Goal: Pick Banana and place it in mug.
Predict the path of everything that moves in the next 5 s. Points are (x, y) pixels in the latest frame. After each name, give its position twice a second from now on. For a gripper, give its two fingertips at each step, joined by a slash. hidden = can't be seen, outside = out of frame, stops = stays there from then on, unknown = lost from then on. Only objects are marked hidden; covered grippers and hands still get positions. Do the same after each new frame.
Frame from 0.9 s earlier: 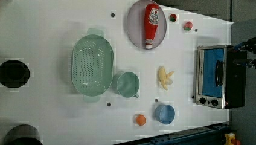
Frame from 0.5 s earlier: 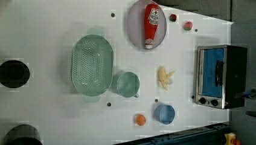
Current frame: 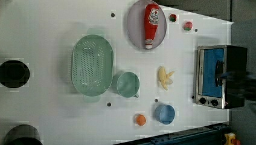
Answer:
peeled toy banana: (165, 78) (165, 78) (165, 78) (165, 77) (168, 76) (191, 74) (226, 70) (215, 80) (166, 87) (149, 83) (137, 82)
black robot gripper: (216, 76)/(222, 82) (185, 79)/(191, 82) (162, 77)/(168, 78) (159, 77)/(164, 77) (162, 78)/(166, 78) (183, 77)/(188, 77) (215, 73)/(221, 74) (203, 84)/(209, 84) (156, 89)/(162, 90) (141, 84)/(146, 86) (130, 79)/(139, 85)

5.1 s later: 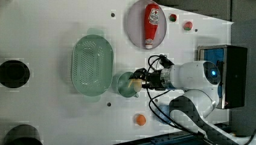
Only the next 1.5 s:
peeled toy banana: (136, 83) (124, 81) stops
black robot gripper: (129, 78)/(140, 86) (133, 74)/(147, 85) (166, 65)/(180, 80) (225, 63)/(233, 84)

